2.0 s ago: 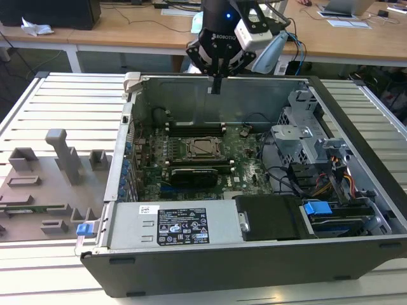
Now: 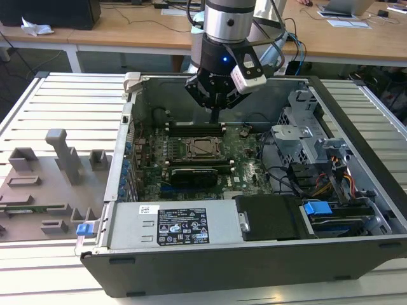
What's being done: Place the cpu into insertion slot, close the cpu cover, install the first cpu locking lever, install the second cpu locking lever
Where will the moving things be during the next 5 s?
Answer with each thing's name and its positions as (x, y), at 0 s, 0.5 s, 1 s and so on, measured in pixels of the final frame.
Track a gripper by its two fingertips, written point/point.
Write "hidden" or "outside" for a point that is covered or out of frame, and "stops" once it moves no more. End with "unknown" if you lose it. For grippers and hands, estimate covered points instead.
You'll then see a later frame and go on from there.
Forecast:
gripper: (214, 122)/(213, 122) (213, 126)/(213, 126) (213, 132)/(212, 132) (212, 135)/(212, 135) (212, 139)/(212, 139) (212, 143)/(212, 143) (209, 147)/(209, 147) (202, 152)/(201, 152) (198, 156)/(197, 156) (193, 159)/(193, 159) (186, 159)/(185, 159)

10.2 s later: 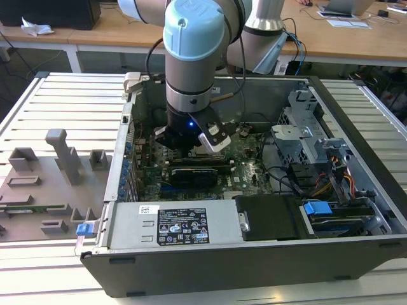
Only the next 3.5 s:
gripper: (185, 153)/(185, 153) (200, 149)/(200, 149) (206, 149)/(206, 149) (207, 149)/(207, 149) (207, 143)/(207, 143) (208, 134)/(208, 134) (209, 131)/(208, 131) (209, 131)/(208, 131)

